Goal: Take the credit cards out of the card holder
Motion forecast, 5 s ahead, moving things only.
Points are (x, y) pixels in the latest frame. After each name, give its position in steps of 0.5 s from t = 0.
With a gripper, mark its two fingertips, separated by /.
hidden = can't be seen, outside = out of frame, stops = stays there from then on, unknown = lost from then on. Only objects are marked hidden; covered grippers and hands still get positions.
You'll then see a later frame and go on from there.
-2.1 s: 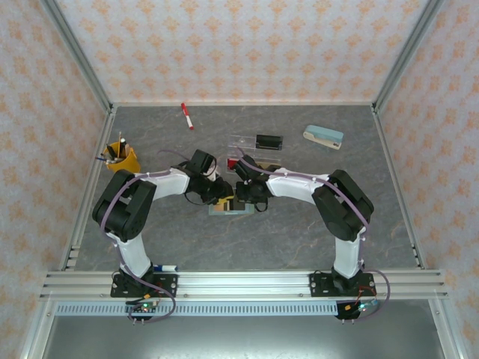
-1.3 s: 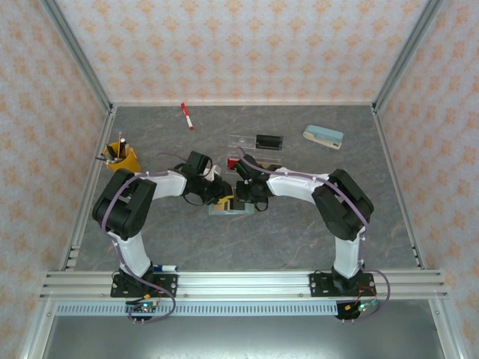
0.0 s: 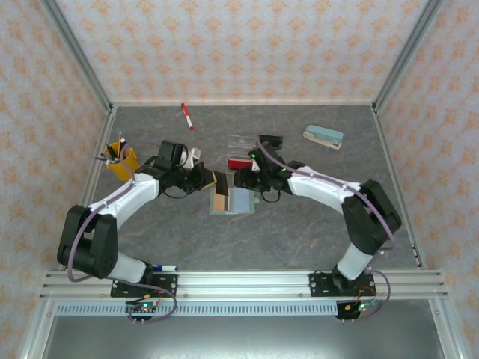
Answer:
black credit card: (220, 183) (226, 160) (227, 156) (234, 152) (254, 136) (271, 126) (270, 134) (268, 138) stops
robot's left gripper: (216, 181)/(216, 181) (219, 160)/(219, 160) (220, 156)/(220, 156) (217, 167)/(221, 162) (180, 178)/(202, 166) (172, 175)/(197, 166) (174, 180)/(199, 171) (175, 182)/(199, 173) (175, 183)/(199, 174) (178, 185)/(202, 176) (178, 187)/(202, 178)
robot's right gripper: (236, 182)/(246, 184) (231, 157)/(241, 165) (227, 151)/(231, 156) (232, 156)/(232, 157) (260, 132)/(260, 132) (273, 124)/(273, 124) (267, 131)/(267, 131) (267, 133)/(267, 133) (267, 138)/(267, 138) (267, 139)/(267, 135) (266, 141)/(269, 134)

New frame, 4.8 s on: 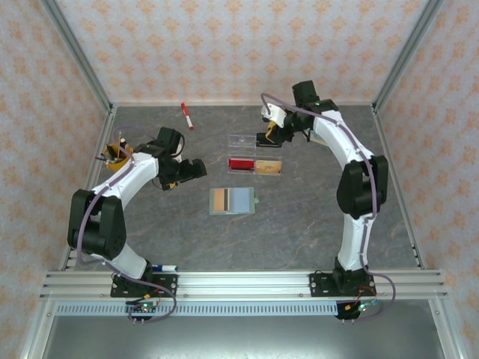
robot's left gripper: (178, 184)/(202, 175) (179, 192)/(202, 182) (184, 196)/(206, 186) (194, 196)/(212, 186) (207, 197)/(215, 193) (212, 200)/(215, 199) stops
robot's right gripper: (267, 136)/(269, 130) (250, 159)/(256, 152) (227, 185)/(235, 185) (225, 190)/(232, 194) (225, 192)/(231, 195) (225, 193)/(230, 196) (225, 194)/(229, 196) (226, 195)/(229, 196) (225, 195)/(227, 196) (228, 196)/(232, 198) (227, 199)/(231, 200)

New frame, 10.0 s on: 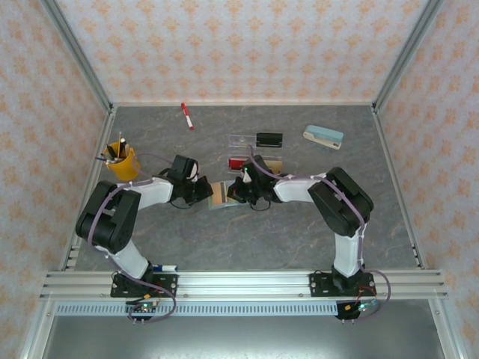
robot's right gripper: (228, 196)/(228, 196) (232, 200)/(233, 201) (224, 194)/(226, 195) (224, 193)/(226, 193) (224, 190)/(226, 191) (223, 186)/(225, 187) (222, 187)/(224, 188) (221, 187)/(223, 188) (221, 189)/(223, 189) (225, 192)/(225, 192) (226, 195)/(228, 195)

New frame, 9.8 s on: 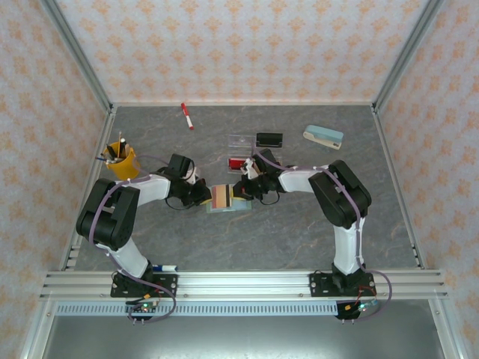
gold card with black stripe: (223, 196) (228, 197) (234, 197) (235, 197) (234, 197) (234, 197) (232, 196) (230, 196) stops
robot's left gripper: (210, 199)/(210, 199) (209, 197)/(209, 197) (210, 190)/(220, 183) (226, 195)/(231, 191) (226, 198)/(229, 196) (229, 197)/(231, 196) (222, 190)/(222, 190) (221, 192)/(221, 192) (223, 194)/(223, 194) stops
robot's right gripper: (232, 196)/(232, 196) (239, 199)/(239, 199) (241, 192)/(241, 192) (243, 194)/(246, 195) (242, 195)/(245, 196) (239, 195)/(242, 196) (244, 186)/(252, 189) (231, 184)/(238, 189) (228, 193)/(234, 198) stops

